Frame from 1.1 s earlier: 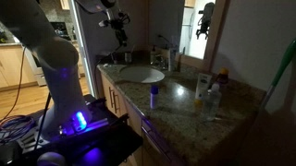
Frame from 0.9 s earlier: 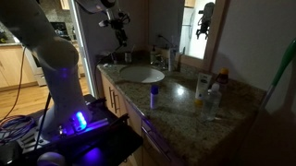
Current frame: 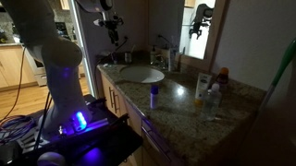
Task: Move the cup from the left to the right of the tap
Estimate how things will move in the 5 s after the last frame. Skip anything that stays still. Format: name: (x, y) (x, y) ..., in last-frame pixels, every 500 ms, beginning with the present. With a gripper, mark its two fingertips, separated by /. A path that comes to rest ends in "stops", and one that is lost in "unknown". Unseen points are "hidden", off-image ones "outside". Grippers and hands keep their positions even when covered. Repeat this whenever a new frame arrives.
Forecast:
grey cup: (128, 57) (128, 57) (128, 57) (128, 57) (128, 57) (128, 57) (128, 57) (128, 57) (128, 54) (135, 46) (141, 38)
gripper: (117, 45)/(113, 43) (117, 46)/(114, 44) (120, 50)/(120, 46) (120, 48)/(121, 45) (122, 51)/(124, 47) (125, 56)/(128, 52) (126, 56)/(128, 53) (126, 56)/(126, 55) (126, 56)/(126, 56) (129, 47)/(129, 46) (137, 36)/(137, 35)

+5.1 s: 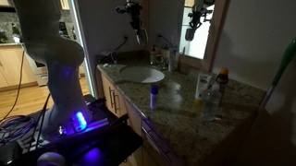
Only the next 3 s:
grey cup: (142, 36) (155, 41) (169, 46) (176, 54) (179, 62) (179, 68) (180, 69)
gripper: (138, 35)/(139, 34) (140, 33)/(141, 33) (166, 44)/(167, 43) (169, 50)/(170, 50) (173, 59)/(174, 59) (173, 66)/(174, 66) (173, 65)/(177, 65)

